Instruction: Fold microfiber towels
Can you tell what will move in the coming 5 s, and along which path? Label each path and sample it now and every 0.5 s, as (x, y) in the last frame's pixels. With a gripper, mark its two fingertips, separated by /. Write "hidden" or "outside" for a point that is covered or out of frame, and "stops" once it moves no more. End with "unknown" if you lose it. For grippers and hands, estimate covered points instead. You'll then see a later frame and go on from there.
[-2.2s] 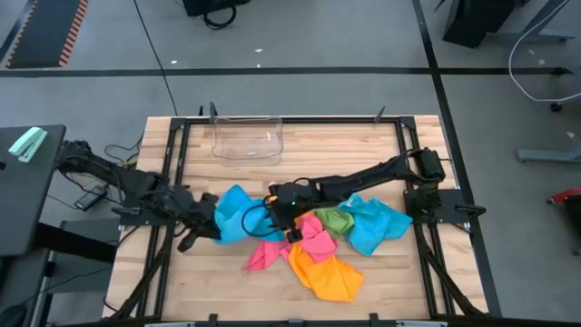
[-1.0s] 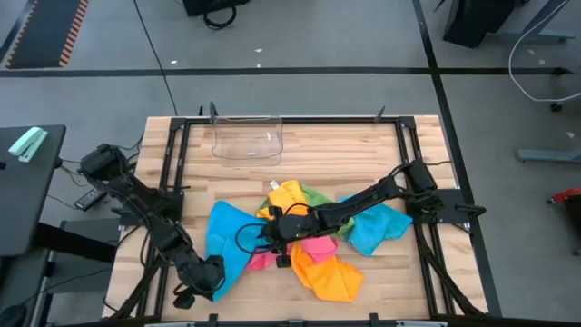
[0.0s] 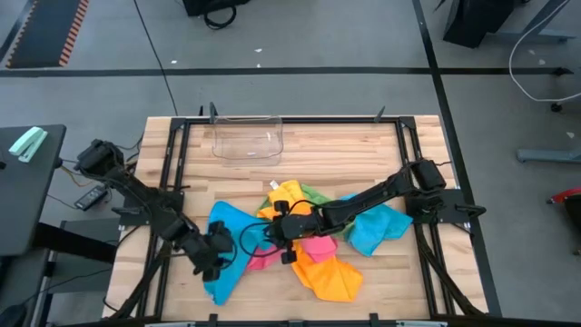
blue microfiber towel: (231, 246) (230, 246) (230, 246) (227, 245) (223, 242) (220, 240) (218, 238) (216, 237) (215, 236) (216, 238) (219, 241)
robot's left gripper: (233, 253)/(232, 262) (229, 223)/(229, 231) (229, 204)/(230, 211) (222, 208)/(223, 212) (213, 211)/(213, 211) (191, 199)/(191, 199) (197, 193)/(200, 203) (217, 209)/(218, 219) (219, 223)/(219, 224) (243, 239)/(243, 240) (260, 268)/(260, 269)
robot's right gripper: (264, 240)/(263, 230) (269, 238)/(267, 229) (266, 240)/(265, 231) (266, 243)/(264, 233) (265, 241)/(264, 231) (266, 241)/(264, 231) (266, 240)/(264, 231) (272, 240)/(270, 231) (270, 241)/(268, 232) (282, 235)/(281, 226) (289, 239)/(287, 230)

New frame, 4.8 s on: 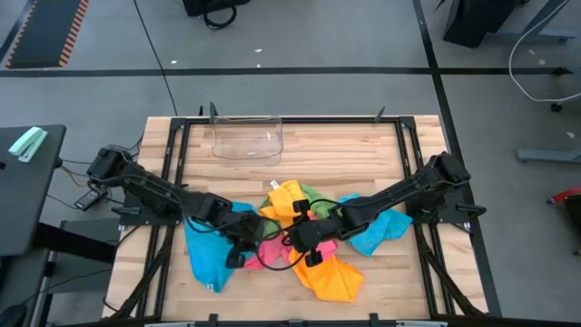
blue microfiber towel: (218, 240) (221, 242) (224, 243) (224, 244) (225, 245) (227, 247) (228, 250) stops
robot's left gripper: (256, 253)/(256, 254) (262, 276)/(260, 284) (245, 275)/(242, 286) (230, 261)/(229, 272) (233, 265)/(232, 272) (246, 284)/(246, 287) (240, 297)/(237, 311) (230, 295)/(226, 306) (228, 299)/(224, 308) (224, 304)/(221, 309) (220, 314)/(219, 314)

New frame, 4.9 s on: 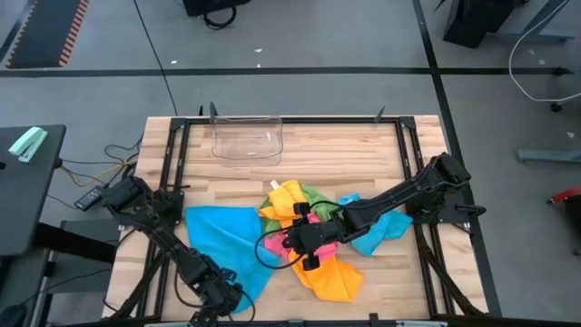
blue microfiber towel: (229, 253) (229, 251) (229, 249) (228, 245) (226, 242) (227, 238) stops
robot's left gripper: (219, 312)/(219, 313) (214, 297)/(214, 298) (206, 274)/(206, 275) (200, 263)/(200, 263) (193, 250)/(193, 251) (204, 228)/(204, 230) (200, 217)/(200, 219) (209, 213)/(209, 214) (204, 211)/(204, 213) (208, 205)/(206, 212) (214, 196)/(212, 209)

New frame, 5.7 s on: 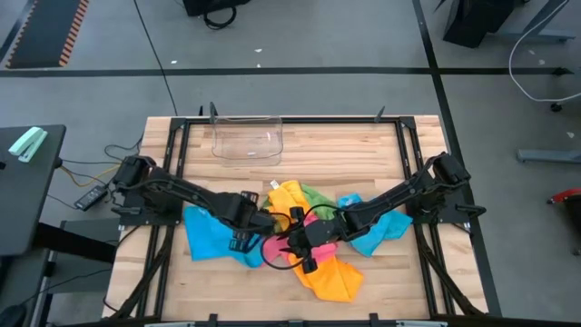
robot's left gripper: (252, 220)/(249, 231) (268, 239)/(265, 250) (271, 258)/(268, 266) (266, 264)/(264, 270) (257, 256)/(255, 265) (241, 255)/(236, 267) (242, 242)/(238, 252) (242, 241)/(238, 249) (238, 241)/(238, 242) (231, 207)/(230, 208) (247, 193)/(247, 193)
robot's right gripper: (279, 247)/(277, 237) (279, 247)/(277, 237) (280, 245)/(278, 235) (288, 237)/(287, 228) (300, 226)/(299, 216) (300, 227)/(299, 218) (299, 227)/(298, 218) (299, 231)/(298, 222) (297, 232)/(296, 222) stops

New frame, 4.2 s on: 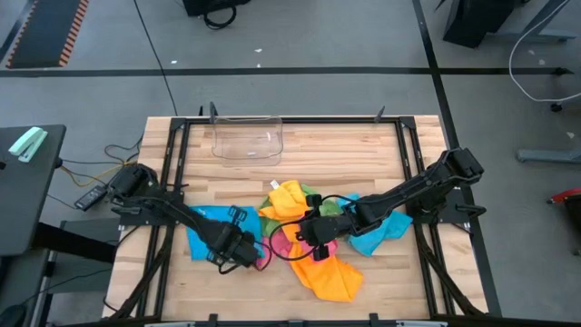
robot's left gripper: (231, 231)/(230, 231) (239, 196)/(238, 197) (243, 194)/(242, 195) (237, 190)/(235, 198) (243, 191)/(240, 202) (225, 221)/(224, 232) (210, 229)/(211, 239) (201, 232)/(199, 242) (197, 225)/(194, 234) (196, 234)/(194, 244) (205, 259)/(204, 269)
robot's right gripper: (296, 232)/(295, 223) (294, 231)/(293, 223) (293, 227)/(292, 219) (294, 230)/(294, 220) (296, 227)/(296, 218) (282, 233)/(281, 223) (275, 239)/(273, 229) (263, 238)/(261, 228) (242, 247)/(240, 238) (247, 250)/(245, 240) (257, 241)/(255, 232)

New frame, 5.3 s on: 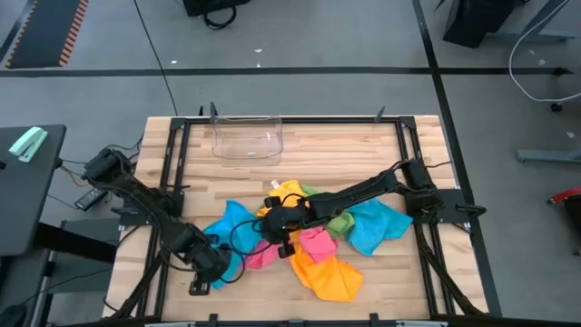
robot's left gripper: (214, 270)/(212, 281) (214, 260)/(212, 271) (202, 255)/(199, 266) (193, 249)/(190, 259) (192, 245)/(189, 255) (191, 249)/(191, 251) (184, 250)/(184, 250) (180, 248)/(179, 249) (180, 249)/(178, 252) (188, 248)/(180, 257) (203, 262)/(197, 269)
robot's right gripper: (264, 237)/(262, 228) (269, 246)/(266, 237) (269, 253)/(266, 244) stops

